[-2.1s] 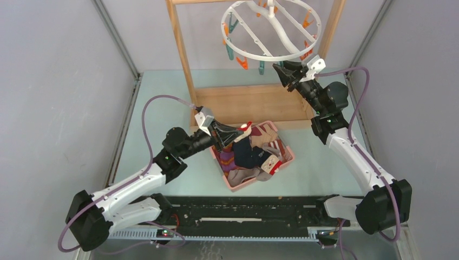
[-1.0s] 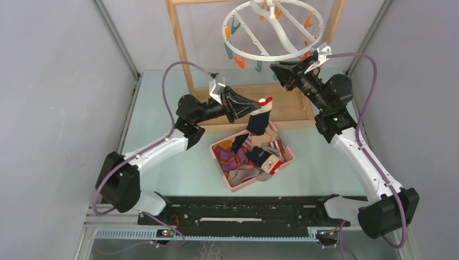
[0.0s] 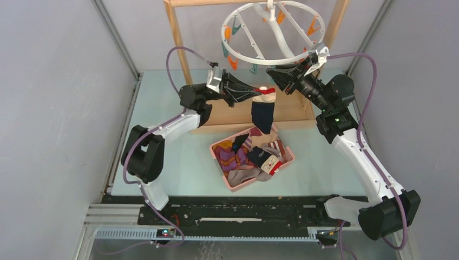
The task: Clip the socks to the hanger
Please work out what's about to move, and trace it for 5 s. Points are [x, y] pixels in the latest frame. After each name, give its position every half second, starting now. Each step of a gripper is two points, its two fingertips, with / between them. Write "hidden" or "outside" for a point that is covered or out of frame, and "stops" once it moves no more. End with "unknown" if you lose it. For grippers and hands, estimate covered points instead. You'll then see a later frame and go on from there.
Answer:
navy sock with red and cream cuff: [263, 110] [266, 106] [266, 106] [266, 105] [267, 106] [267, 105] [267, 104] [276, 105] [261, 101] [260, 93] [265, 90]
robot's left gripper: [261, 92]/[261, 92] [263, 89]/[263, 89] [263, 86]/[263, 86] [264, 83]/[264, 83] [264, 84]/[264, 84] [264, 83]/[264, 83] [264, 82]/[264, 82] [263, 77]/[263, 80] [250, 85]/[251, 92] [236, 97]/[244, 106] [221, 111]/[232, 121]
robot's right gripper: [268, 69]/[270, 67] [267, 70]/[269, 68] [265, 71]/[267, 69] [265, 72]/[267, 69] [263, 73]/[265, 70] [263, 72]/[265, 70] [262, 73]/[266, 69] [259, 83]/[268, 71] [272, 96]/[284, 81] [274, 119]/[286, 106] [271, 135]/[282, 127]

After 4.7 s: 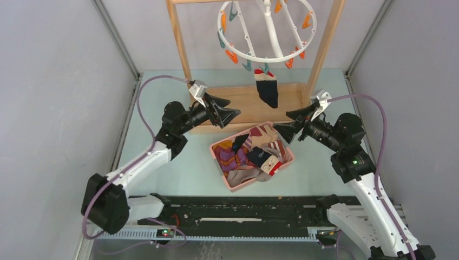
navy sock with red and cream cuff: [267, 88] [263, 93] [271, 91] [274, 88] [276, 85] [284, 85] [288, 87] [286, 86] [285, 85] [286, 88] [280, 88]
navy sock with red and cream cuff: [265, 160] [265, 160] [264, 160] [263, 152] [262, 143] [257, 141] [252, 144] [253, 147] [253, 160] [245, 161] [245, 166]
robot's left gripper: [230, 101]/[239, 110] [215, 121]/[227, 129] [203, 128]/[218, 128] [205, 130]/[218, 131] [229, 141]/[235, 161] [230, 136]/[239, 157] [244, 133]/[252, 151] [253, 144]/[253, 144] [249, 149]/[249, 149] [243, 149]/[243, 149] [245, 155]/[245, 155]
robot's right gripper: [273, 125]/[286, 113] [266, 143]/[277, 139] [268, 158]/[277, 158] [272, 160]/[272, 160] [271, 143]/[271, 143] [264, 139]/[264, 139] [259, 140]/[259, 140] [259, 140]/[259, 140] [259, 142]/[269, 135] [257, 166]/[261, 145] [252, 164]/[254, 146]

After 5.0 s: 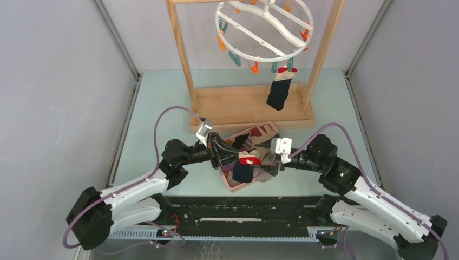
robot's left gripper: [245, 155]/[245, 155] [247, 155]/[247, 155] [241, 147]/[242, 160] [237, 144]/[240, 169] [247, 146]/[249, 163] [248, 147]/[250, 163] [250, 146]/[251, 164] [251, 147]/[252, 166] [252, 154]/[252, 154] [246, 149]/[246, 149] [239, 144]/[239, 144]
robot's right gripper: [252, 164]/[254, 146] [255, 153]/[256, 149] [258, 150]/[258, 150] [256, 154]/[256, 154] [257, 155]/[257, 155] [258, 153]/[258, 153] [257, 154]/[257, 154] [258, 152]/[258, 152] [259, 151]/[259, 151] [267, 138]/[274, 123] [264, 108]/[274, 92]

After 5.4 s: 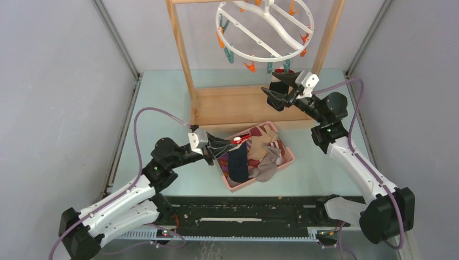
robot's right gripper: [263, 86]/[273, 73] [267, 80]/[277, 69] [266, 73]/[277, 63] [263, 68]/[274, 57] [262, 68]/[272, 58] [265, 69]/[274, 58] [266, 69]/[274, 59] [268, 66]/[273, 60] [265, 69]/[274, 59] [263, 74]/[271, 61] [264, 71]/[270, 61]

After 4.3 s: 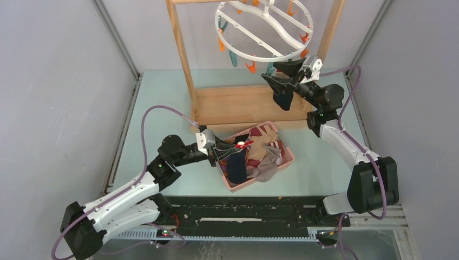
navy sock with red and cream cuff: [237, 162] [237, 162] [237, 162] [237, 162] [239, 158] [241, 133] [249, 115] [254, 108] [254, 106] stops
robot's left gripper: [240, 147]/[240, 147] [240, 148]/[240, 148] [240, 148]/[240, 148] [240, 148]/[240, 148] [242, 142]/[242, 142] [244, 115]/[244, 115] [251, 95]/[251, 95] [257, 86]/[257, 86] [257, 84]/[257, 84] [257, 81]/[257, 81] [258, 78]/[258, 78]

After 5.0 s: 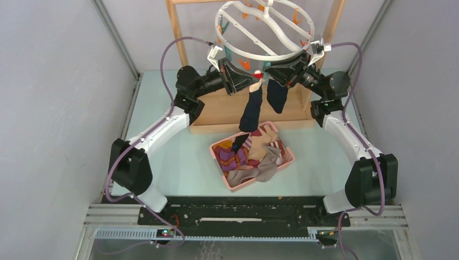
navy sock with red and cream cuff: [252, 105] [252, 103] [251, 101] [262, 89] [258, 92] [259, 90] [256, 92] stops
grey-beige sock: [268, 167] [268, 167] [268, 167] [268, 167] [268, 167] [268, 167] [268, 167] [268, 167] [267, 159] [258, 149] [251, 145]
robot's left gripper: [258, 78]/[258, 78] [258, 77]/[258, 77] [257, 75]/[257, 75] [247, 78]/[252, 83] [223, 101]/[232, 110] [209, 129]/[220, 138] [203, 136]/[214, 136] [201, 142]/[212, 139] [205, 142]/[215, 141] [212, 138]/[219, 142] [219, 139]/[224, 141]
robot's right gripper: [264, 67]/[266, 64] [264, 67]/[266, 64] [264, 71]/[268, 63] [270, 82]/[277, 72] [279, 105]/[289, 94] [280, 131]/[291, 124] [262, 150]/[273, 145] [267, 154]/[275, 153] [269, 150]/[269, 150] [261, 128]/[261, 128] [253, 135]/[253, 135]

